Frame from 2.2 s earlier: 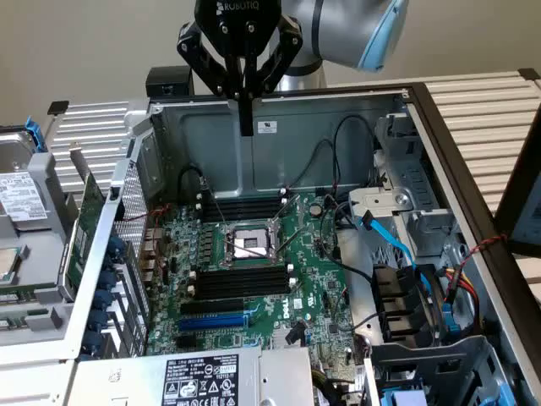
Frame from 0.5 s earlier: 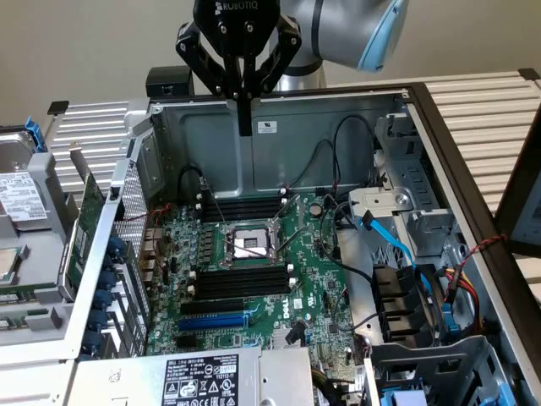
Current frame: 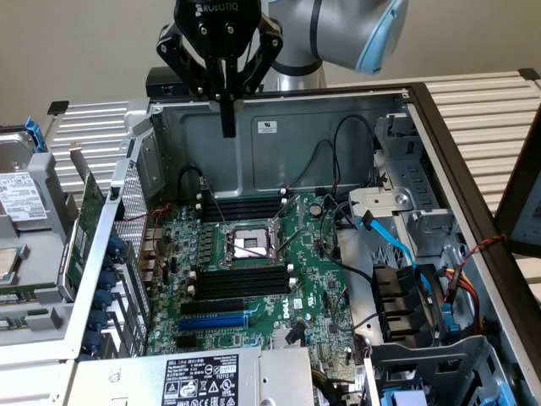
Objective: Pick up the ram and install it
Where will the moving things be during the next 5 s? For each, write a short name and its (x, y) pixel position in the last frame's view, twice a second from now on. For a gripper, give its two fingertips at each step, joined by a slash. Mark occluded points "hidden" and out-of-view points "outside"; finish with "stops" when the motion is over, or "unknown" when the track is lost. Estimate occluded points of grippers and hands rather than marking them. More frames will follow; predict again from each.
black Robotiq gripper: (227, 137)/(232, 137) (212, 138)/(219, 138) (195, 140)/(202, 140) (176, 141)/(183, 141) (152, 143)/(158, 143) (133, 145)/(139, 145) (119, 146)/(126, 146) (106, 147)/(112, 146) (89, 148)/(96, 148) (77, 150)/(84, 150) (65, 151)/(73, 151)

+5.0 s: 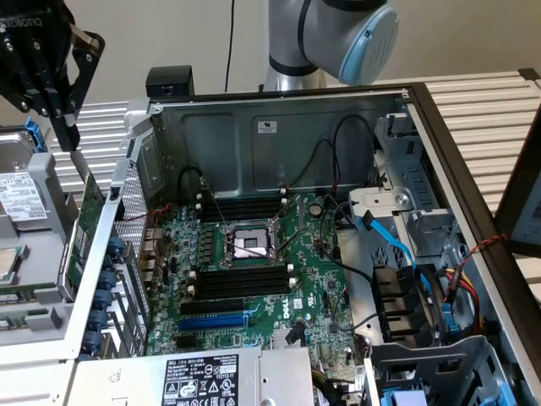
black Robotiq gripper: (65, 151)/(73, 151) (53, 152)/(61, 152) (42, 153)/(49, 153) (27, 155)/(35, 155) outside outside outside outside outside outside outside

